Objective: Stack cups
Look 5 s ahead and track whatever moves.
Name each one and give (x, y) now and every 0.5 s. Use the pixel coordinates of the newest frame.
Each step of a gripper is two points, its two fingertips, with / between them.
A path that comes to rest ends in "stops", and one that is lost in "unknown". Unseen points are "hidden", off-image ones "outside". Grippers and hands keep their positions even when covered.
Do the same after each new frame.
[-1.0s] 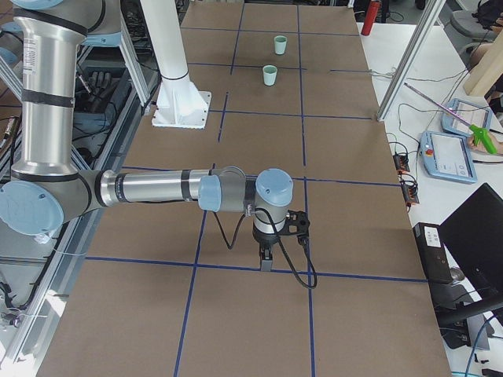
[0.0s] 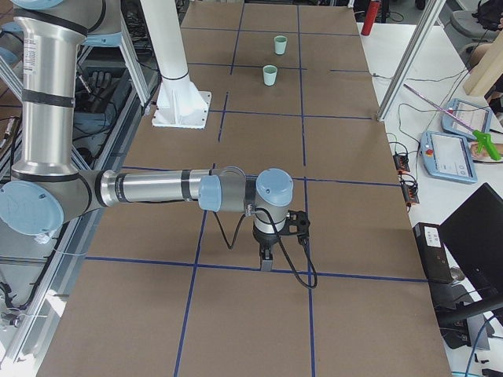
mint green cup: (281, 45) (281, 45) (281, 45) (281, 45) (280, 44) (280, 43) (279, 42) (278, 46) (276, 50) (275, 54) (275, 58)
right gripper: outside outside (284, 28)/(284, 25) (284, 34)/(284, 31) (283, 39)/(283, 36) (281, 38)/(281, 36) (279, 37)/(279, 35) (277, 41)/(277, 38) (276, 44)/(276, 42) (274, 49)/(274, 46) (274, 53)/(274, 51)

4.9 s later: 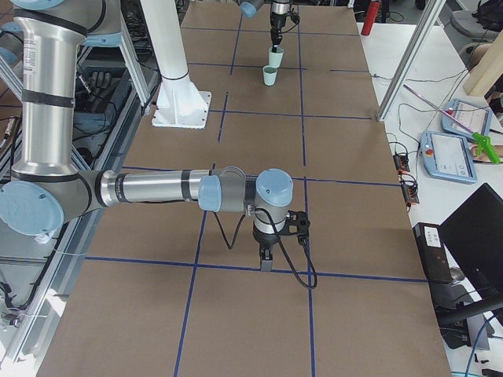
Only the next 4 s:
mint green cup: (276, 57) (273, 61) (271, 65) (270, 71) stops
right gripper: (274, 53)/(274, 50) (272, 55)/(272, 53) (272, 55)/(272, 53) (274, 52)/(275, 48) (280, 35)/(280, 32) (286, 16)/(286, 13) outside outside outside

